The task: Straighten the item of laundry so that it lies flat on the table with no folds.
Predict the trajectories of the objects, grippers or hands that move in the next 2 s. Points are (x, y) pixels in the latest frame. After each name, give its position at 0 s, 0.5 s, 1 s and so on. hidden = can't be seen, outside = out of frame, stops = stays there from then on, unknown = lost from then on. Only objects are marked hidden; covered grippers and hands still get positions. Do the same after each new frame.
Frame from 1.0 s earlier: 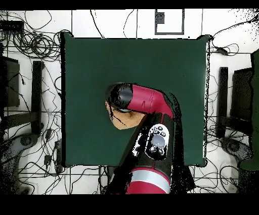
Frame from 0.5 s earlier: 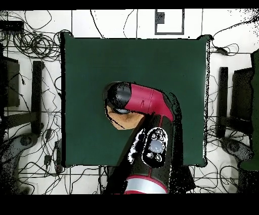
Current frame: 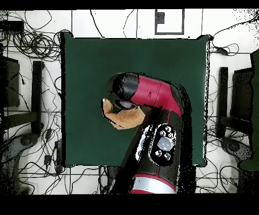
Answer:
tan cloth: (125, 114) (125, 111) (123, 110) (122, 110) (121, 110)

